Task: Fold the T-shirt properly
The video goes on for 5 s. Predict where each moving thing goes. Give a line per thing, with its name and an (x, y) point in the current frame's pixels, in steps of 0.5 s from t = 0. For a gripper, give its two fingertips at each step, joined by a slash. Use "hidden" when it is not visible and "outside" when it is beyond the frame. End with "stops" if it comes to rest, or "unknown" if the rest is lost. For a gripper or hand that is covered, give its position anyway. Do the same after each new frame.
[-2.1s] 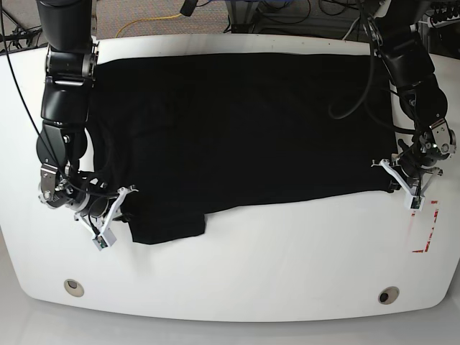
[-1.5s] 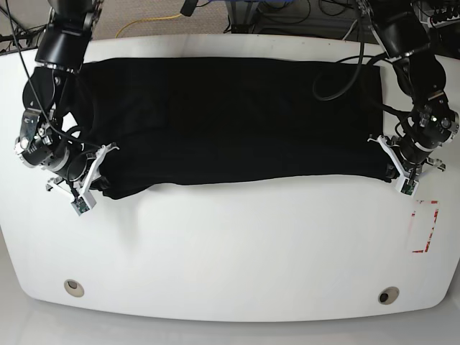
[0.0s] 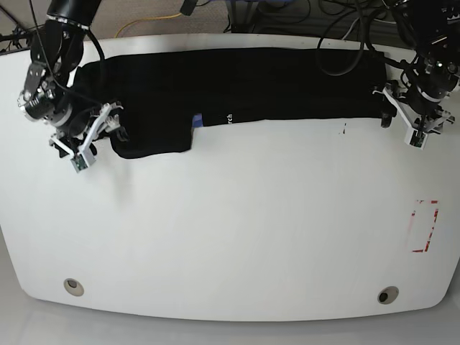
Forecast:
black T-shirt with colourful print: (219, 92) (219, 92) (219, 92) (221, 92) (224, 90) (224, 90) (224, 90) (224, 90) (228, 90) (230, 92) (230, 95)
robot's left gripper: (412, 140)/(388, 132) (392, 119)/(370, 111) (386, 109)/(365, 102) (385, 114)/(364, 106) (386, 115)/(365, 107) (392, 139)/(371, 133) (414, 132)/(393, 129) (407, 115)/(388, 111) (408, 103)/(387, 103) (393, 101)/(374, 102) (368, 101)/(366, 100)
robot's right gripper: (125, 140)/(96, 152) (129, 155)/(107, 160) (128, 159)/(127, 159) (93, 144)/(93, 144) (101, 107)/(92, 111) (97, 109)/(68, 115) (79, 114)/(52, 115) (90, 103)/(64, 105) (117, 83)/(110, 84) (120, 89)/(113, 90) (120, 90)/(113, 91)

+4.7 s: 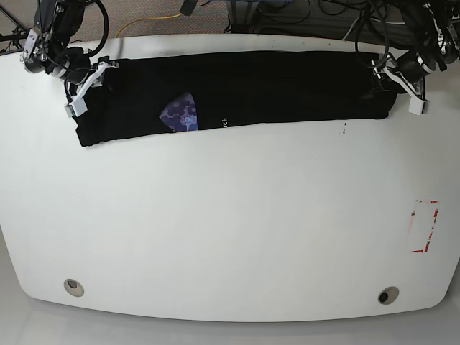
black T-shirt with colourful print: (230, 92) (230, 97) (204, 100) (193, 102) (190, 103) (190, 103) (190, 103) (190, 103) (186, 105) (173, 113) (155, 120)
robot's left gripper: (381, 103)/(364, 103) (365, 118)/(363, 117) (288, 121)/(285, 119) (248, 125)/(242, 120) (234, 133)/(219, 116) (298, 149)/(280, 135) (296, 114)/(290, 109) (298, 108)/(292, 104) (299, 108)/(293, 104) (289, 115)/(283, 111) (241, 128)/(236, 125)
robot's right gripper: (120, 89)/(113, 90) (118, 90)/(115, 90) (128, 92)/(125, 93) (127, 97)/(124, 97) (127, 97)/(124, 97) (123, 110)/(117, 111) (87, 129)/(64, 125) (81, 127)/(65, 119) (108, 118)/(101, 116) (86, 123)/(84, 123) (98, 132)/(96, 132)

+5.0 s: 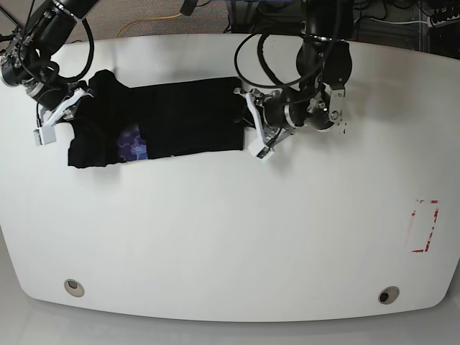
black T-shirt with colourful print: (155, 120) (171, 129) (174, 132) stops
robot's left gripper: (241, 128)/(236, 125) (225, 133)/(219, 129) (226, 133)/(220, 129) (242, 153)/(236, 148) (324, 161)/(317, 158) (327, 154)/(320, 150) (296, 131)/(290, 127) (295, 129)/(289, 125) (296, 123)/(290, 119) (295, 123)/(289, 119) (267, 128)/(261, 124)
robot's right gripper: (98, 132)/(96, 132) (158, 140)/(156, 140) (190, 140)/(170, 148) (193, 136)/(166, 151) (195, 121)/(175, 133) (209, 117)/(207, 118) (211, 123)/(207, 126) (220, 120)/(198, 135) (219, 120)/(201, 134) (211, 128)/(200, 135) (209, 135)/(208, 135)

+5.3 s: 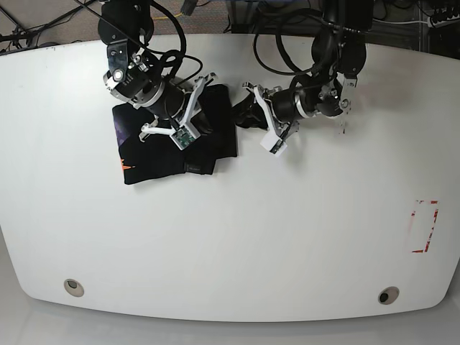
black T-shirt with colourful print: (175, 133) (173, 131) (174, 126) (176, 121) (177, 120) (176, 121) (173, 125) (171, 128) (178, 130) (208, 130) (262, 136)
robot's left gripper: (239, 131)/(233, 127) (227, 125)/(222, 121) (228, 133)/(223, 129) (247, 146)/(242, 142) (263, 153)/(258, 149) (208, 132)/(203, 126) (221, 138)/(216, 133) (207, 144)/(202, 138) (222, 145)/(217, 140) (265, 177)/(259, 173) (279, 204)/(273, 199)
robot's right gripper: (210, 131)/(209, 132) (221, 117)/(220, 118) (222, 110)/(221, 110) (239, 100)/(229, 109) (207, 130)/(187, 142) (155, 155)/(144, 159) (139, 159)/(129, 162) (119, 166)/(109, 169) (128, 154)/(118, 158) (159, 118)/(148, 124) (232, 109)/(222, 117)

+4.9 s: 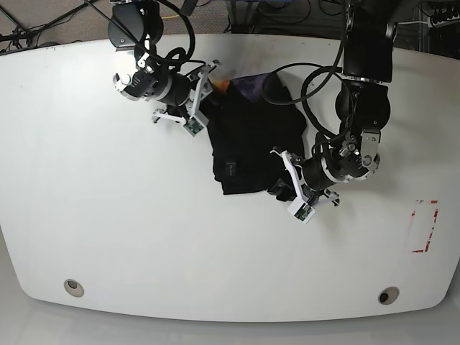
black T-shirt with colourful print: (257, 135) (284, 141) (312, 147) (346, 148) (410, 129) (448, 117) stops
robot's left gripper: (279, 204)/(273, 199) (278, 179)/(271, 175) (277, 159)/(257, 151) (372, 156)/(353, 151) (455, 132)/(438, 125) outside/(456, 163) (416, 187)/(393, 183) (366, 120)/(343, 118) (333, 30)/(310, 26) outside outside
robot's right gripper: (220, 106)/(209, 114) (221, 126)/(209, 134) (163, 144)/(151, 150) (156, 148)/(144, 154) (155, 148)/(142, 154) (148, 149)/(135, 156) (146, 172)/(133, 178) (123, 132)/(111, 136) (121, 47)/(110, 50) outside outside

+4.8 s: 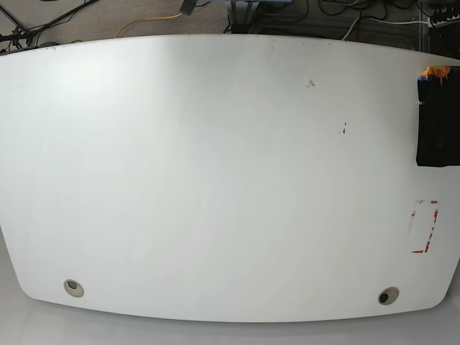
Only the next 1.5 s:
robot's left gripper: outside outside (331, 3)/(314, 2) (329, 4)/(312, 4)
robot's right gripper: outside outside (165, 8)/(156, 9) (167, 10)/(157, 11)

